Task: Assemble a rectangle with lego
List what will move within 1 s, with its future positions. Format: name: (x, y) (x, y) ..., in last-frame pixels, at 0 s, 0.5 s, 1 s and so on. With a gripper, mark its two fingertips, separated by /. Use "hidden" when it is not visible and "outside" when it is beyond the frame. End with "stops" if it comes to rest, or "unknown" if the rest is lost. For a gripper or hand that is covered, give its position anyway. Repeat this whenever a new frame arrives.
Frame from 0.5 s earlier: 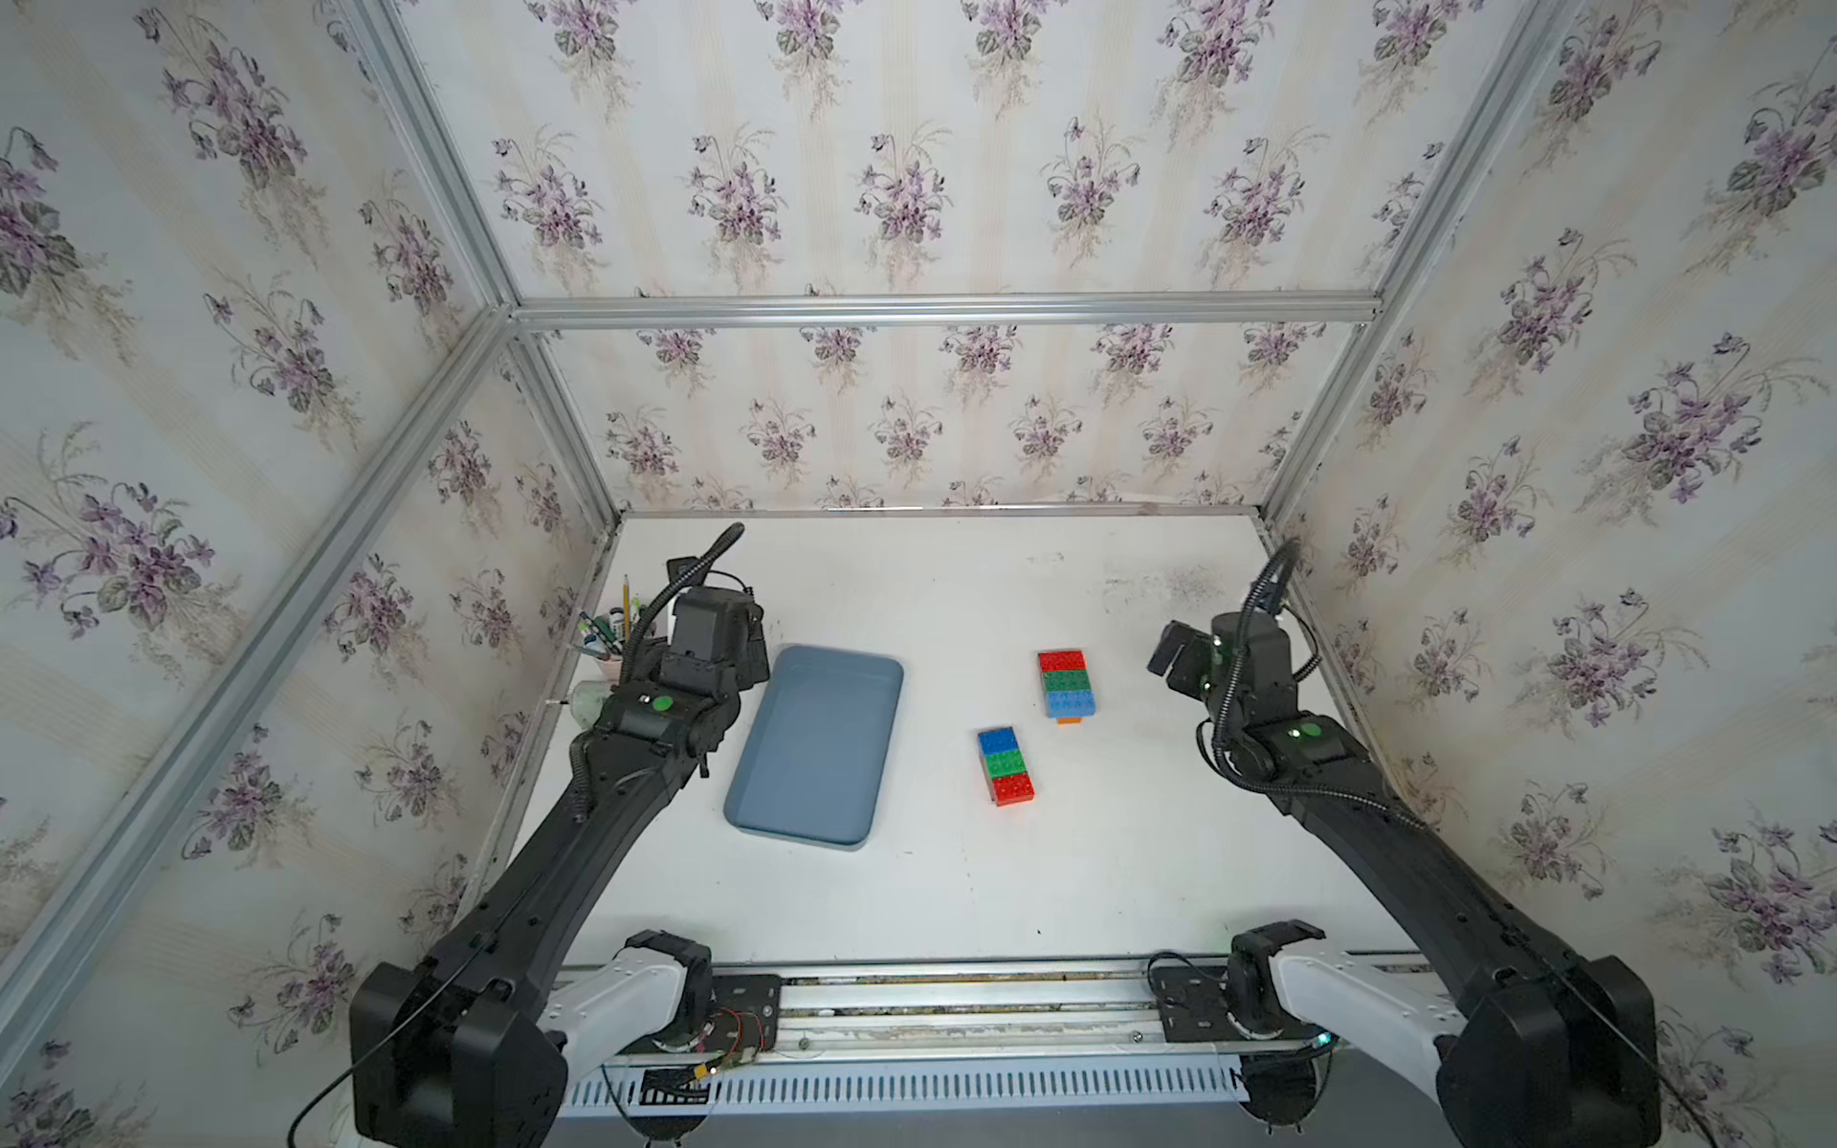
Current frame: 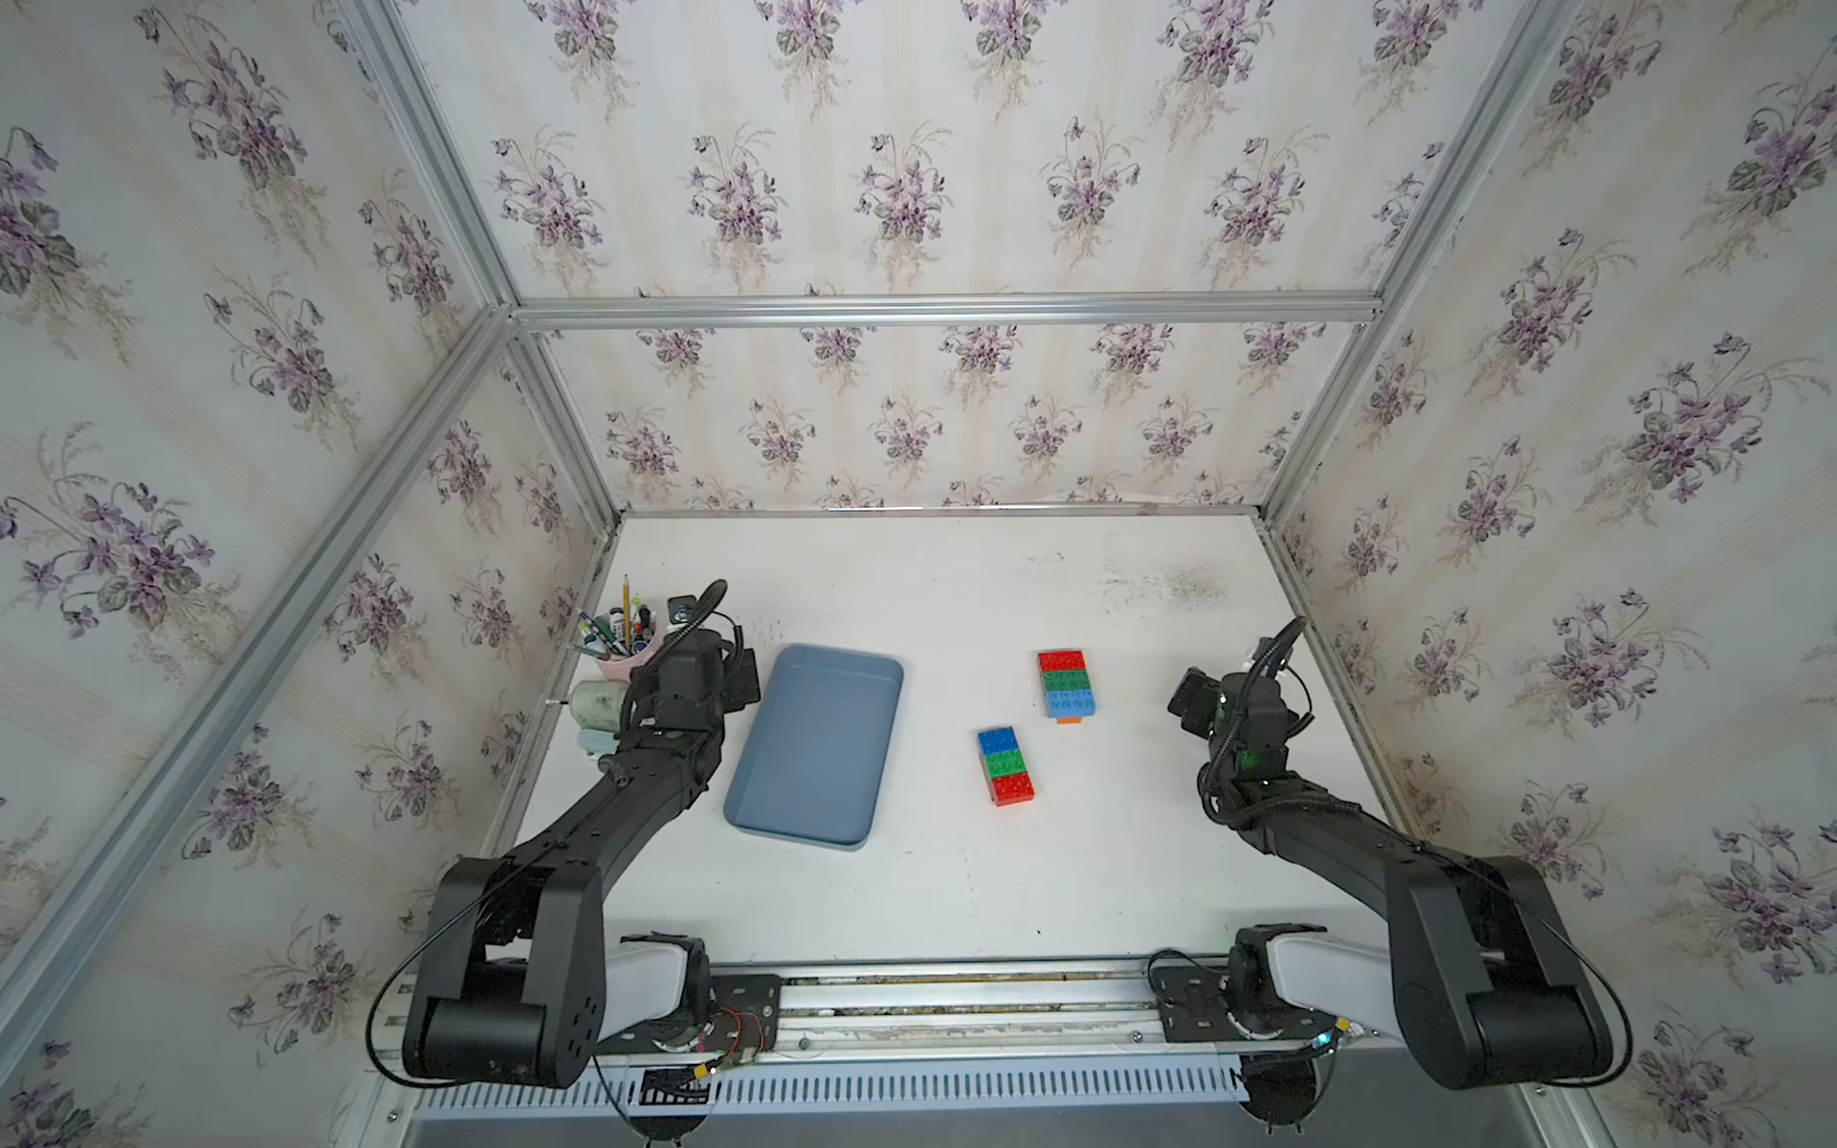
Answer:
robot's right gripper: (1194, 671)/(1259, 699) (1177, 666)/(1242, 679) (1166, 654)/(1237, 664)

